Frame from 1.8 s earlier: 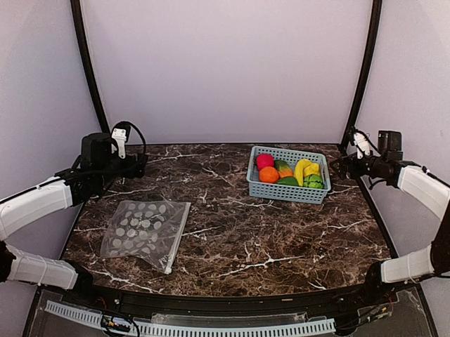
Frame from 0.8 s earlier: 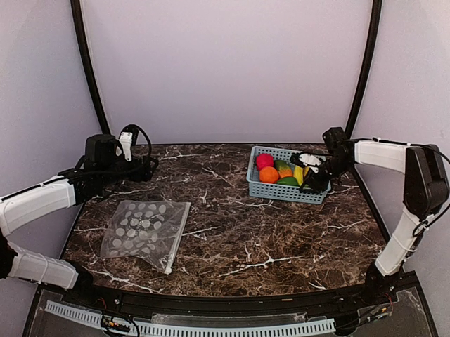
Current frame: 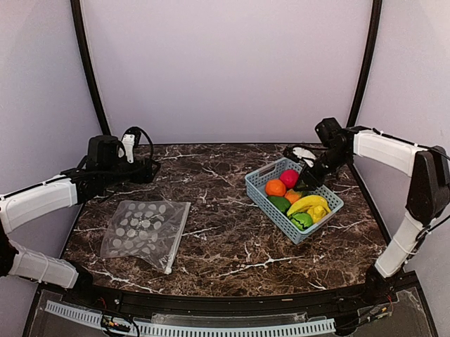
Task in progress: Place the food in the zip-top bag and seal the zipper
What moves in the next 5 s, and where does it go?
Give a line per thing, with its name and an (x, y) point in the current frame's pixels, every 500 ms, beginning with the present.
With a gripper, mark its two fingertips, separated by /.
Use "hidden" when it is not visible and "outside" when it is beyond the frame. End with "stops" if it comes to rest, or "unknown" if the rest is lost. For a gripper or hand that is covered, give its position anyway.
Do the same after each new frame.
blue plastic basket: (294, 199) (294, 199) (302, 207) (306, 217) stops
clear dotted zip-top bag: (147, 232) (147, 232) (147, 232) (147, 232) (147, 232) (147, 232) (147, 232) (146, 231) (150, 226) (178, 199) (189, 189)
orange: (275, 188) (269, 188) (277, 193) (281, 201) stops
red apple: (289, 179) (286, 177) (296, 184) (299, 192) stops
green bell pepper: (278, 204) (278, 204) (284, 211) (287, 220) stops
orange-green mango: (296, 194) (296, 193) (305, 202) (310, 212) stops
yellow banana: (309, 204) (309, 204) (314, 214) (318, 225) stops
small striped watermelon: (301, 221) (301, 221) (303, 231) (304, 243) stops
small yellow fruit: (316, 213) (316, 213) (322, 225) (324, 237) stops
robot's left gripper: (142, 163)/(160, 165) (145, 165)/(163, 168) (147, 167)/(164, 170) (162, 178)/(180, 183) (172, 198)/(193, 209) (169, 215)/(185, 226) (173, 224)/(183, 231) (173, 226)/(179, 231) (178, 219)/(178, 219) (198, 178)/(198, 179) (202, 171)/(203, 171)
robot's right gripper: (294, 190)/(299, 181) (304, 175)/(309, 171) (318, 184)/(319, 183) (322, 203)/(327, 202) (330, 168)/(342, 164) (327, 173)/(339, 167) (325, 172)/(337, 166) (325, 172)/(336, 166) (324, 173)/(335, 166) (315, 171)/(323, 161) (295, 191)/(301, 180)

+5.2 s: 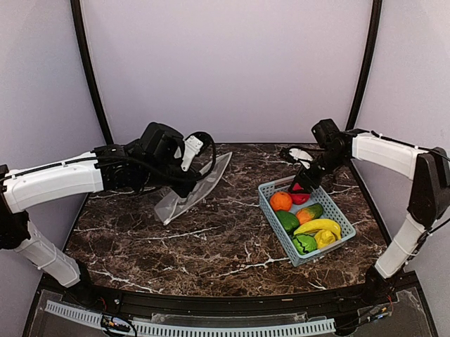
clear dotted zip-top bag: (192, 187) (198, 183) (198, 186) (197, 187) (197, 191) (206, 189) (227, 182) (236, 183) (229, 182) (226, 181) (225, 182)
orange: (281, 202) (281, 202) (281, 202) (281, 202) (285, 194) (284, 155) (260, 135) (242, 140) (240, 151) (239, 164) (228, 186)
robot's left gripper: (199, 175)/(199, 176) (203, 171)/(204, 171) (205, 175)/(205, 175) (205, 176)/(206, 176) (207, 180)/(207, 180) (216, 177)/(216, 177) (230, 155)/(230, 155) (235, 152)/(235, 152) (228, 156)/(228, 156) stops
robot's right gripper: (290, 191)/(296, 180) (282, 198)/(289, 186) (279, 203)/(287, 191) (278, 204)/(285, 195) (284, 198)/(290, 187) (285, 157)/(290, 145) (265, 126)/(265, 115) (243, 138)/(243, 131) (243, 152)/(244, 145) (244, 159)/(248, 150) (235, 168)/(241, 152)

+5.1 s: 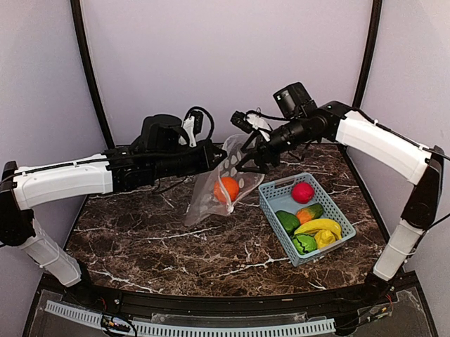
clear dotted zip-top bag: (225, 183) (228, 188) (230, 194) (223, 191) (208, 180) (206, 181) (199, 178) (194, 176) (201, 182) stops
orange: (226, 190) (218, 218) (226, 227) (216, 223) (194, 206) (197, 207) (191, 205) (182, 201) stops
robot's left gripper: (225, 154)/(226, 154) (223, 162)/(223, 162) (220, 163)/(220, 163) (211, 158)/(211, 158) (201, 153)/(202, 153) (206, 167)/(206, 167) (186, 147)/(186, 147) (191, 156)/(192, 156) (202, 164)/(202, 164) stops
robot's right gripper: (237, 169)/(242, 152) (249, 198)/(242, 172) (241, 191)/(241, 190) (240, 187)/(238, 177) (254, 173)/(252, 155) (295, 185)/(300, 168) (301, 189)/(309, 176) (301, 188)/(310, 175) (299, 194)/(308, 181) (298, 196)/(308, 184) (296, 198)/(307, 185)

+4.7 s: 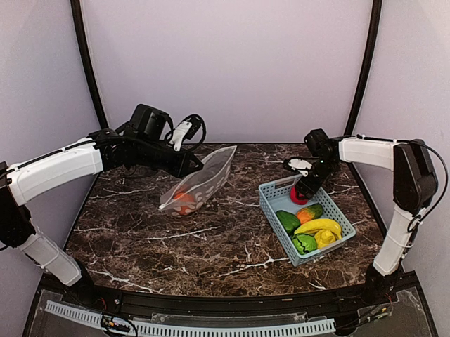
clear dotted zip-top bag: (201, 182) (201, 182) (201, 182) (210, 181) (219, 183) (226, 186) (221, 178) (221, 180) (219, 181) (216, 180) (214, 180)
orange: (184, 203) (184, 203) (184, 203) (197, 206) (210, 209) (220, 211) (207, 206) (209, 212) stops
red apple: (300, 194) (298, 194) (299, 175) (283, 137) (259, 134) (233, 142) (232, 156) (224, 186) (220, 195) stops
robot's left gripper: (202, 166)/(202, 167) (202, 167)/(202, 167) (202, 167)/(202, 167) (207, 157)/(208, 157) (215, 154)/(216, 154) (220, 150)/(220, 150) (217, 152)/(218, 152) (216, 151)/(216, 151) (208, 155)/(209, 155) (206, 154)/(206, 155) (205, 155)/(205, 155)
robot's right gripper: (298, 197)/(308, 185) (297, 197)/(306, 186) (300, 182)/(308, 171) (288, 133)/(294, 122) (246, 141)/(246, 128) (234, 147)/(236, 136) (236, 165)/(241, 151) (236, 155)/(243, 136) (276, 158)/(285, 134) (296, 197)/(304, 175) (290, 215)/(296, 196)

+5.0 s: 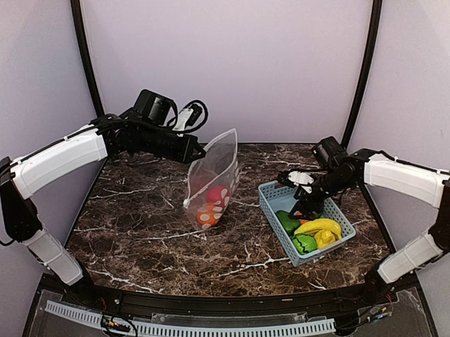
green bell pepper: (287, 222) (286, 222) (285, 219) (283, 215) (282, 212) (283, 210) (286, 199) (278, 151) (262, 152) (246, 156) (233, 165)
robot's left gripper: (205, 155)/(205, 155) (205, 155)/(205, 155) (204, 157)/(205, 157) (204, 161)/(205, 161) (204, 163)/(204, 163) (204, 164)/(205, 164) (204, 164)/(205, 164) (207, 160)/(208, 160) (213, 156)/(214, 156) stops
robot's right gripper: (290, 216)/(296, 198) (288, 225)/(294, 208) (285, 228)/(292, 212) (285, 222)/(289, 211) (283, 223)/(290, 208) (278, 219)/(286, 207) (283, 207)/(290, 194) (276, 162)/(281, 145) (241, 142)/(243, 124) (230, 163)/(233, 144) (233, 172)/(239, 148)

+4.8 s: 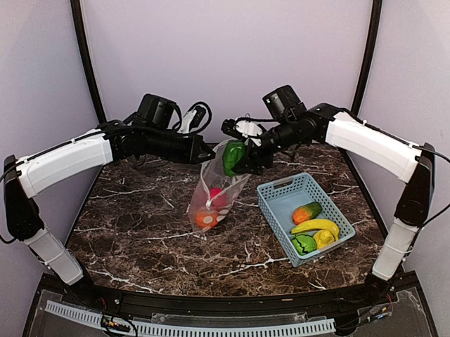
clear dotted zip-top bag: (219, 186) (219, 188) (219, 190) (220, 196) (213, 193) (206, 189) (204, 191) (202, 191) stops
orange: (205, 218) (204, 218) (202, 218) (209, 226) (197, 210) (185, 193) stops
red apple: (217, 197) (217, 197) (217, 197) (230, 206) (220, 193) (209, 183) (213, 188) stops
green bell pepper: (235, 159) (228, 179) (222, 200) (218, 210) (208, 201) (199, 197) (197, 201) stops
orange-green mango: (307, 213) (307, 213) (307, 213) (307, 213) (307, 213) (307, 213) (307, 213) (307, 213) (307, 213) (304, 208) (300, 200)
robot's left gripper: (214, 156)/(215, 156) (214, 157)/(215, 157) (214, 157)/(215, 157) (213, 159)/(213, 159) (209, 147)/(209, 147) (210, 163)/(211, 163) (203, 165)/(204, 165) stops
robot's right gripper: (234, 171)/(238, 150) (233, 175)/(236, 151) (232, 202)/(226, 178) (219, 182)/(219, 182) (222, 183)/(221, 178) (236, 182)/(235, 165) (291, 199)/(293, 184) (304, 219)/(305, 202) (307, 215)/(307, 198) (308, 218)/(308, 202) (306, 220)/(306, 206)

